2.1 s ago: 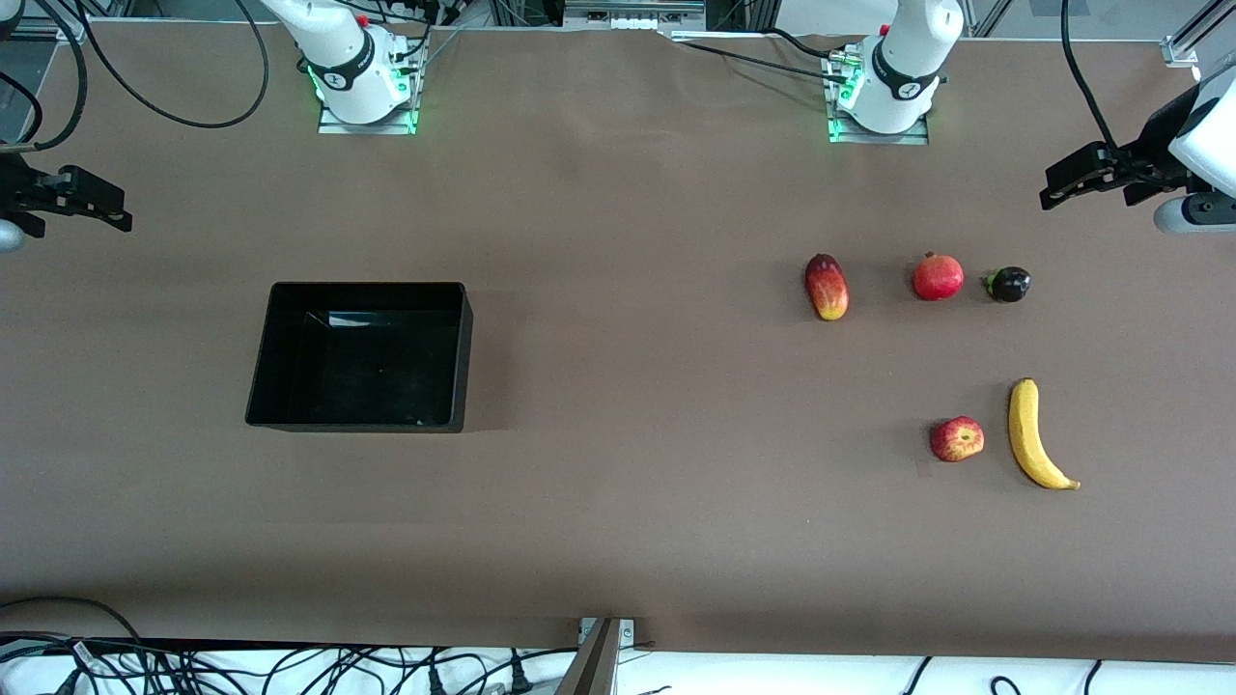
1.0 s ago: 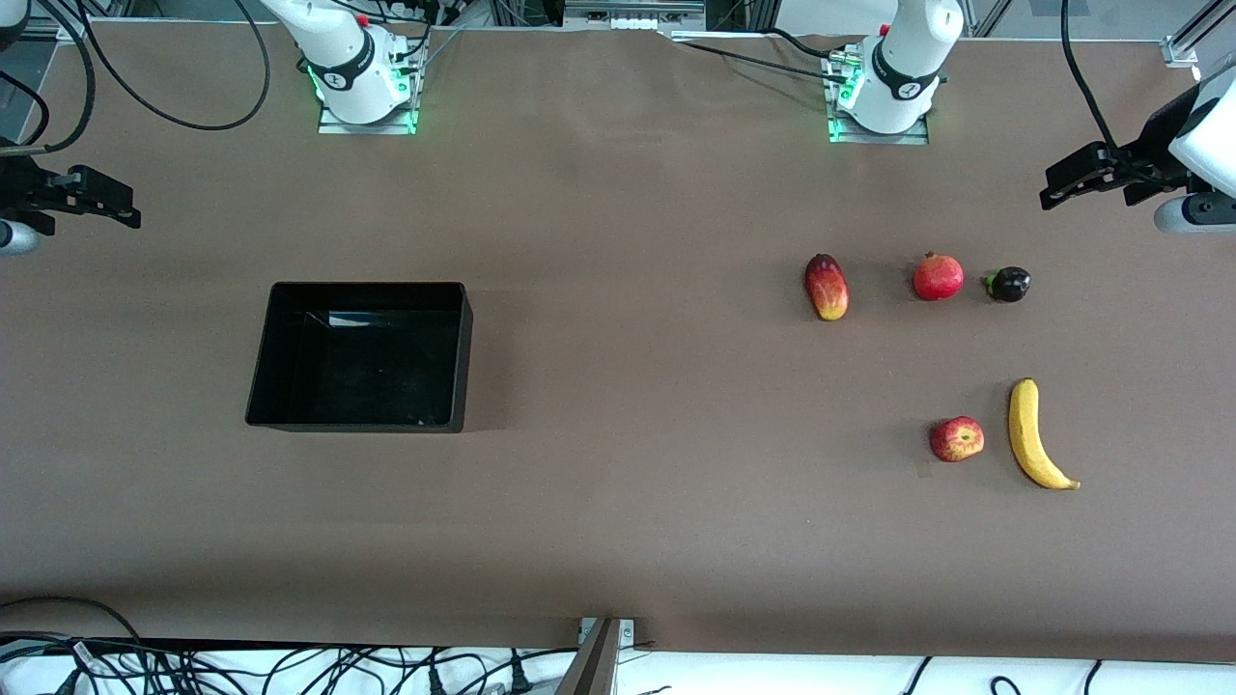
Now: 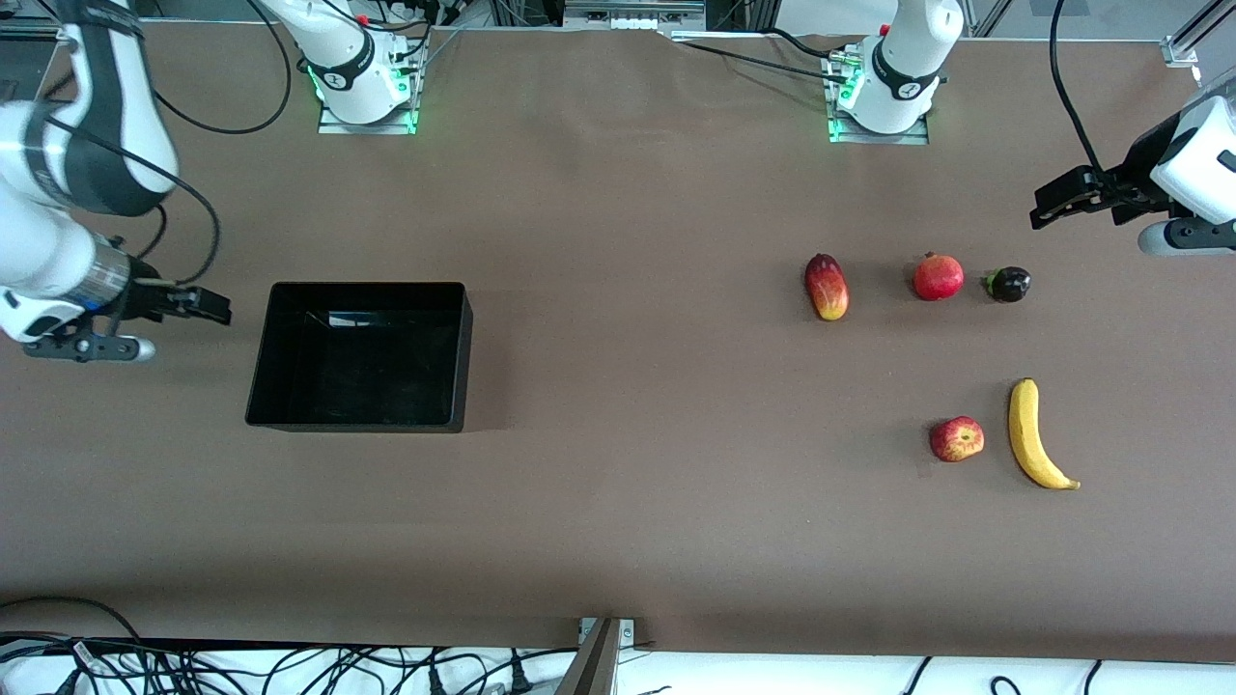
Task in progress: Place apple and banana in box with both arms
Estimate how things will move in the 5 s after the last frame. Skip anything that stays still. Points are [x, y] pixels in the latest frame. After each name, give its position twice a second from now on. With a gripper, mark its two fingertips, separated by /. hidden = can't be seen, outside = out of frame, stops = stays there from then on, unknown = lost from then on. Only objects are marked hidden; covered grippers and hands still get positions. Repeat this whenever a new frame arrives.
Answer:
black box: [359, 357] [359, 357] [359, 357] [378, 357] [400, 357] [503, 357] [620, 357] [705, 358] [711, 359] stops
robot's left gripper: [1035, 221]/[1111, 218] [1015, 254]/[1088, 250] [965, 355]/[1028, 351] [953, 422]/[1010, 416] [938, 441]/[991, 435] [934, 449]/[985, 443] [941, 448]/[976, 444] [937, 433]/[973, 429] [864, 392]/[903, 383] [763, 359]/[801, 347] [696, 334]/[731, 325]
robot's right gripper: [161, 315]/[223, 318] [231, 346]/[284, 350] [259, 345]/[295, 348] [282, 346]/[285, 346] [297, 355]/[300, 354] [418, 337]/[422, 337] [563, 329]/[566, 329] [613, 343]/[616, 343] [605, 359]/[630, 359] [472, 355]/[534, 354] [284, 356]/[349, 362]

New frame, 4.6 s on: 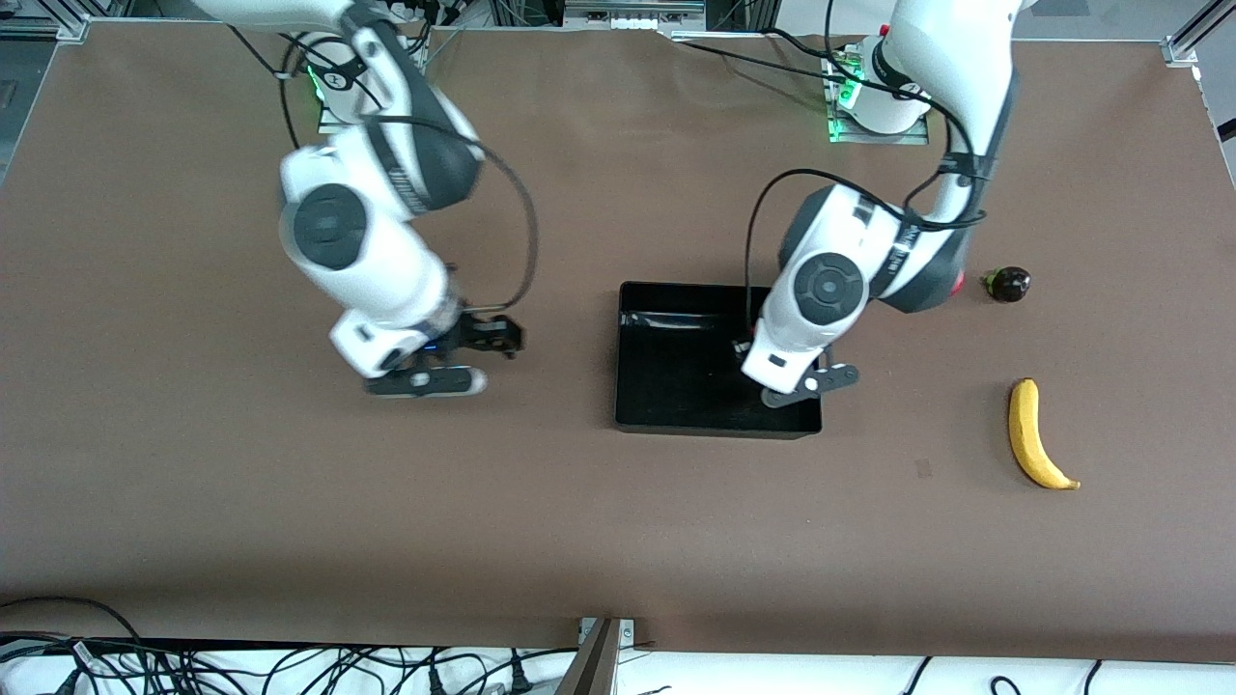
yellow banana: [1033, 438] [1033, 438] [1033, 438] [1033, 438] [1033, 438] [1033, 438] [1033, 438] [1034, 439] [1036, 439] [1037, 440] [995, 407]
robot's left gripper: [752, 353]/[788, 341] [689, 333]/[724, 325] [660, 337]/[694, 331] [659, 340]/[694, 334] [674, 333]/[725, 321] [801, 356]/[859, 342] [968, 380]/[1029, 376] [1015, 427]/[1073, 427] [1009, 441]/[1053, 442] [1018, 444]/[1038, 444] [996, 417]/[1017, 416]
robot's right gripper: [446, 355]/[509, 354] [261, 350]/[327, 355] [121, 294]/[194, 290] [109, 270]/[183, 263] [102, 254]/[178, 246] [50, 239]/[130, 236] [58, 237]/[138, 233] stops

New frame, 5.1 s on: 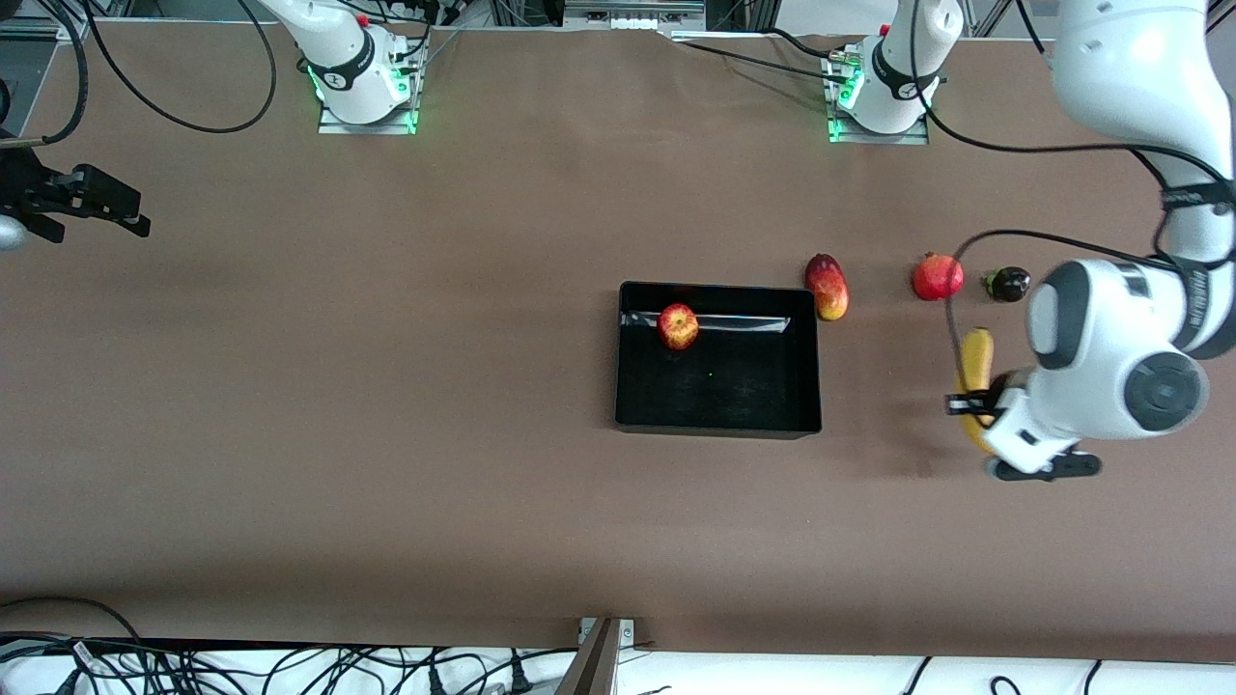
yellow banana: [981, 396] [803, 363] [744, 363] [738, 373] stops
robot's left gripper: [956, 404]/[978, 402] [792, 376]/[812, 370] [733, 374]/[751, 368] [721, 381]/[739, 375] [721, 381]/[740, 375] [710, 379]/[757, 365] [765, 351]/[821, 331] [926, 270]/[998, 259] [1059, 201]/[1142, 192] [1108, 198]/[1196, 193] [1117, 193]/[1208, 191]

